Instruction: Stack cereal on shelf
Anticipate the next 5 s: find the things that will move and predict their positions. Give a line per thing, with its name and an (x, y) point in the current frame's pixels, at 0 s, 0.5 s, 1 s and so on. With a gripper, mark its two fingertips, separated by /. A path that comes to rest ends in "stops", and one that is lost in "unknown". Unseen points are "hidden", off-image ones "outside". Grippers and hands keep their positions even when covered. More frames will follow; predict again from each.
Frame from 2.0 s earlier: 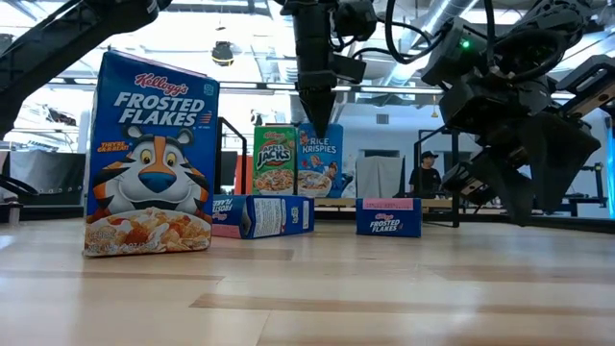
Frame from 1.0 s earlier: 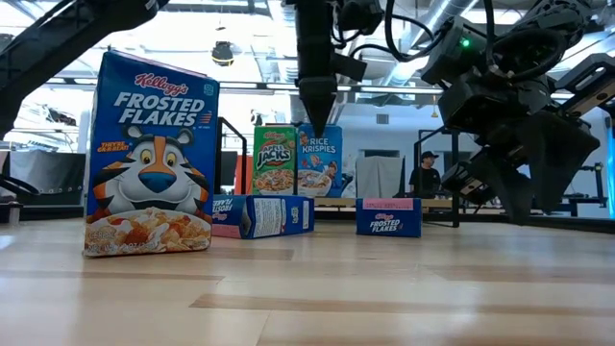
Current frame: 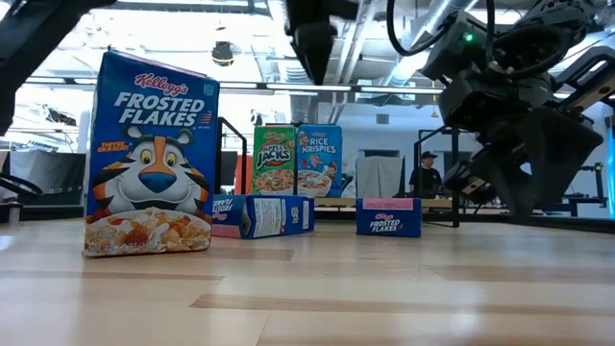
blue Frosted Flakes box: (151, 155) (151, 155) (151, 155) (151, 155) (151, 155) (151, 155) (151, 155) (150, 155) (150, 155) (188, 136) (276, 95)
robot's left gripper: (317, 78)/(321, 84) outside outside outside outside (152, 20)/outside (152, 88)/(150, 53) (145, 116)/(141, 96) (147, 114)/(146, 103) (183, 93)/(183, 81) (272, 63)/(272, 54)
robot's right gripper: (544, 206)/(518, 220) (448, 145)/(447, 146) (404, 143)/(404, 143) (396, 115)/(395, 116) (405, 140)/(405, 151) (411, 147)/(409, 164) (420, 160)/(416, 174) (418, 166)/(415, 178) (413, 167)/(412, 179) (415, 162)/(411, 176) (373, 78)/(362, 97)

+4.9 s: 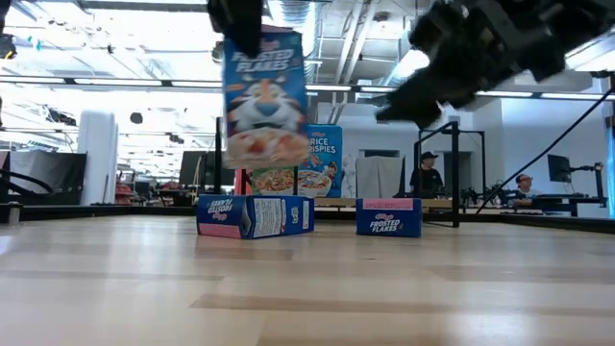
blue Frosted Flakes box: (265, 98) (316, 85) (331, 85) (333, 84) (333, 84) (332, 84) (332, 85) (331, 86) (328, 86) (325, 77) (337, 84)
robot's left gripper: (257, 66)/(257, 55) (307, 60)/(308, 52) (319, 60)/(321, 53) (319, 60)/(320, 54) (321, 60)/(322, 53) (324, 60)/(326, 54) (323, 61)/(325, 55) (319, 63)/(320, 58) (318, 65)/(319, 60) (314, 43)/(317, 35) outside
robot's right gripper: (387, 99)/(375, 118) (347, 36)/(338, 61) (339, 40)/(331, 63) (330, 41)/(324, 62) (333, 43)/(327, 63) (328, 25)/(323, 47) (329, 46)/(324, 66) (328, 47)/(324, 66) (327, 50)/(325, 63) (321, 44)/(320, 54) (353, 16)/(353, 25)

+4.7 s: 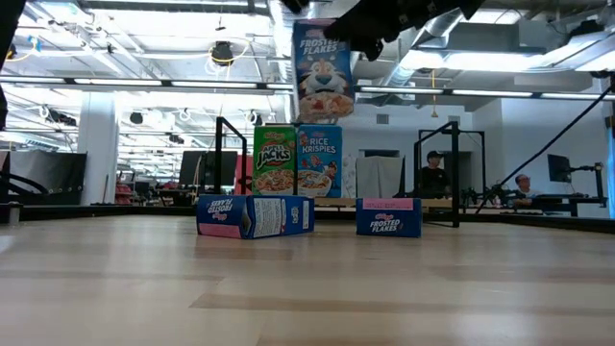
blue Frosted Flakes box: (323, 71) (347, 93) (360, 130) (360, 157) (360, 167) stops
robot's left gripper: (302, 10)/(308, 3) outside outside outside outside outside outside outside outside outside (255, 80)/(260, 72)
robot's right gripper: (325, 34)/(324, 45) (364, 35)/(365, 42) (362, 107)/(364, 114) (358, 137)/(360, 143) (358, 141)/(359, 145) (359, 144)/(359, 148) (359, 148)/(359, 153) (359, 148)/(360, 154) (366, 124)/(366, 133) (389, 32)/(386, 48) (407, 9)/(391, 40)

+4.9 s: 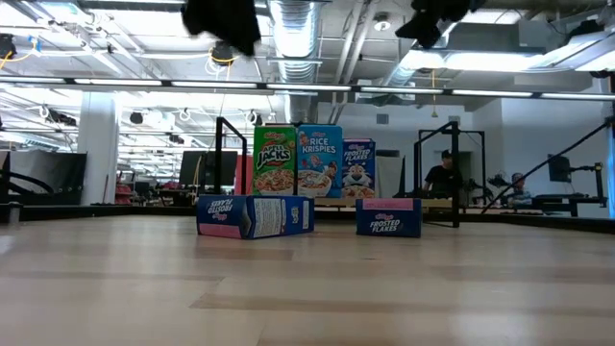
dented blue Frosted Flakes box: (256, 216) (256, 216) (256, 216) (256, 216) (256, 216) (256, 216) (252, 209) (251, 200) (244, 195) (228, 196) (223, 196)
robot's left gripper: (258, 57)/(262, 45) (230, 136)/(230, 136) (263, 189)/(263, 189) (188, 224)/(188, 224) (208, 157)/(208, 157) (200, 163)/(200, 163) (188, 170)/(188, 170) (204, 152)/(204, 152) (211, 180)/(211, 180) (203, 192)/(203, 192) (208, 189)/(208, 189)
robot's right gripper: (409, 7)/(394, 35) (402, 38)/(387, 68) (395, 40)/(381, 70) (395, 31)/(379, 62) (314, 131)/(313, 139) (302, 190)/(302, 191) (313, 208)/(314, 208) (321, 217)/(321, 217) (313, 200)/(313, 200) (327, 172)/(325, 173) (304, 101)/(282, 102)

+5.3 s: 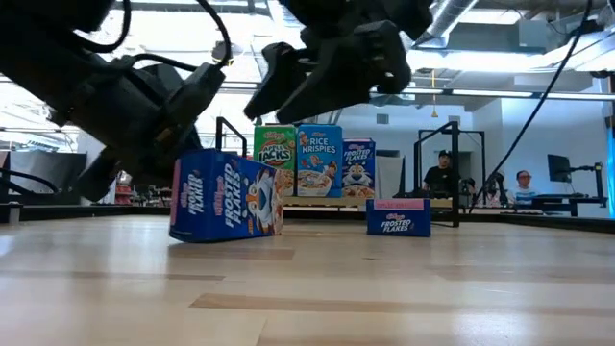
dented blue Frosted Flakes box: (228, 196) (270, 197) (286, 206) (303, 215) (314, 220) (318, 221) (320, 221) (326, 220) (332, 220) stops
robot's left gripper: (223, 188)/(223, 188) (246, 200)/(246, 200) (219, 214)/(219, 214) (247, 176)/(247, 176) (276, 170)/(276, 170) (270, 221)/(270, 221) (256, 236)/(256, 236) (235, 244)/(235, 244) (247, 219)/(247, 219) (286, 156)/(286, 155) (304, 188)/(304, 188)
robot's right gripper: (280, 119)/(248, 115) (270, 128)/(241, 120) (335, 170)/(280, 155) (340, 172)/(288, 160) (343, 84)/(313, 95) (352, 92)/(328, 103) (367, 72)/(331, 83) (365, 81)/(331, 91) (386, 110)/(340, 114) (374, 111)/(332, 115) (373, 118)/(336, 124)

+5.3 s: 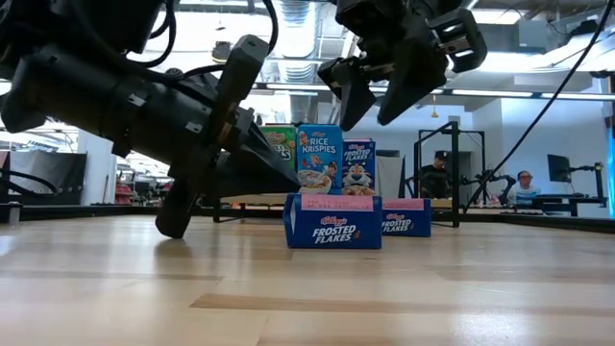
dented blue Frosted Flakes box: (332, 220) (337, 220) (337, 214) (342, 207) (368, 219) (356, 206) (346, 196) (346, 196) (346, 197) (347, 198) (359, 200)
robot's left gripper: (282, 214)/(282, 214) (271, 233)/(271, 233) (274, 260)/(274, 260) (243, 247)/(243, 247) (287, 199)/(287, 199) (285, 201)/(285, 201) (291, 200)/(291, 200) (285, 202)/(285, 202) (282, 191)/(282, 191) (279, 212)/(279, 212) (286, 206)/(286, 206)
robot's right gripper: (382, 122)/(344, 129) (382, 120)/(343, 127) (379, 121)/(342, 129) (390, 123)/(343, 123) (415, 161)/(371, 162) (432, 219)/(411, 219) (412, 222)/(396, 221) (370, 127)/(369, 128) (349, 118)/(349, 118) (329, 162)/(329, 163) (354, 59)/(348, 61)

